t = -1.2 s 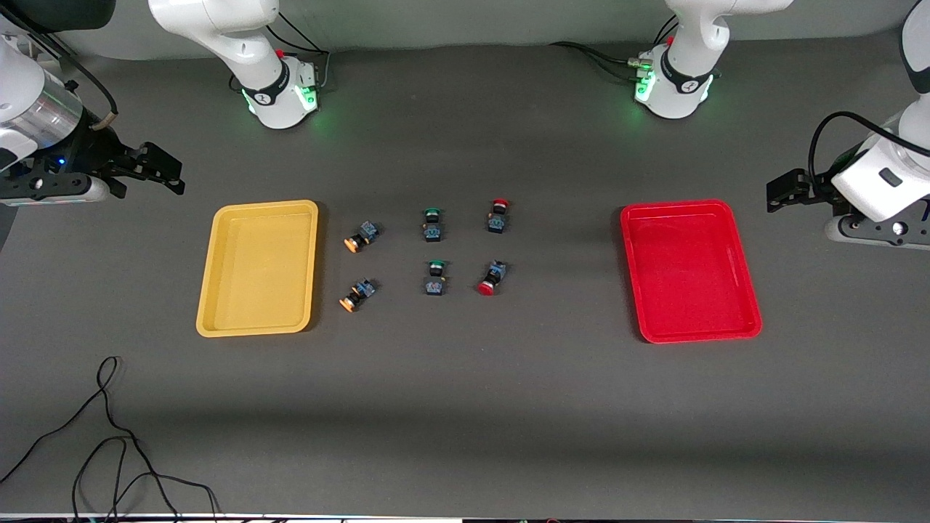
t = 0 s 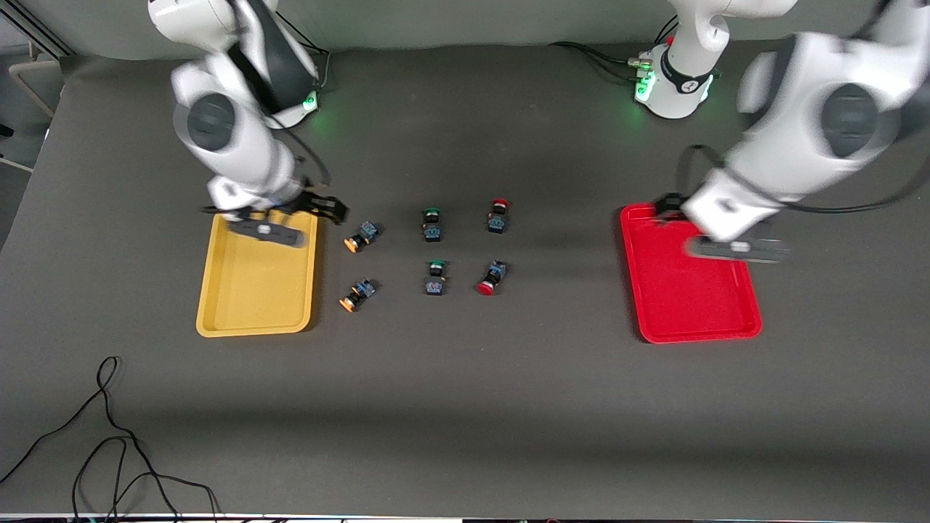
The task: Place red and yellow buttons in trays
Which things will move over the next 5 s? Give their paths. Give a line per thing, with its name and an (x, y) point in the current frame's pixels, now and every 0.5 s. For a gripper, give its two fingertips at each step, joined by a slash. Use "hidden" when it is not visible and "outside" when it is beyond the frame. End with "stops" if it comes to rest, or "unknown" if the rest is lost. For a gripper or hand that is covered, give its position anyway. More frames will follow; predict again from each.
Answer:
yellow push button: (360, 235) (360, 235) (360, 235) (361, 237) (362, 238) (356, 239) (321, 239) (286, 238) (258, 237) stops
red push button: (497, 216) hidden hidden hidden hidden (538, 226) (585, 243) (631, 261) (668, 275) (668, 277) hidden
robot's left gripper: (658, 223)/(708, 226) (516, 206)/(560, 207) (484, 208)/(525, 209) (482, 225)/(519, 225) (484, 222)/(512, 222) (506, 236)/(522, 234) (590, 244)/(608, 242) (674, 279)/(691, 277) (661, 284)/(687, 283) (672, 275)/(716, 274) (548, 266)/(590, 267)
robot's right gripper: (298, 211)/(339, 221) (338, 232)/(369, 249) (345, 236)/(372, 254) (350, 234)/(377, 251) (358, 236)/(376, 247) (361, 237)/(373, 245) (324, 229)/(337, 237) (267, 228)/(280, 236) (253, 240)/(266, 247) (246, 239)/(273, 255) (293, 258)/(322, 279)

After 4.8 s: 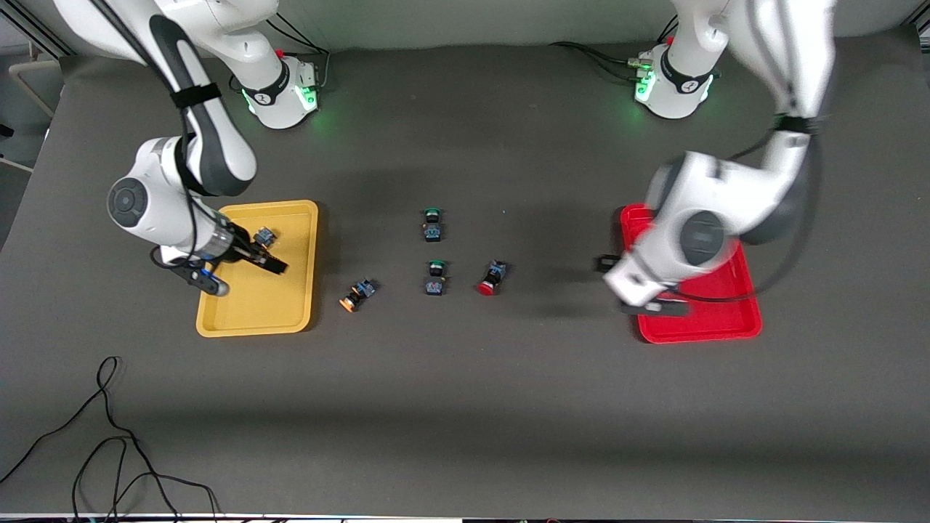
yellow push button: (357, 295) (357, 295) (358, 295) (353, 298) (308, 285) (259, 285) (261, 291) stops
red push button: (493, 278) (493, 278) hidden hidden hidden (679, 276) (700, 271) stops
robot's left gripper: (604, 269)/(648, 271) (503, 265)/(542, 265) (481, 268)/(519, 267) (488, 268)/(507, 267) (533, 278)/(550, 276) (680, 261)/(697, 261) (703, 259)/(718, 260) (704, 261)/(736, 263) (786, 233)/(838, 239) (800, 197)/(860, 205) (781, 197)/(844, 203)
robot's right gripper: (258, 252)/(287, 269) (333, 266)/(361, 289) (349, 282)/(373, 303) (361, 290)/(370, 298) (315, 278)/(326, 286) (260, 280)/(271, 286) (262, 286)/(272, 291) (263, 288)/(274, 293) (243, 287)/(272, 301) (185, 255)/(222, 262) (122, 191)/(169, 193)

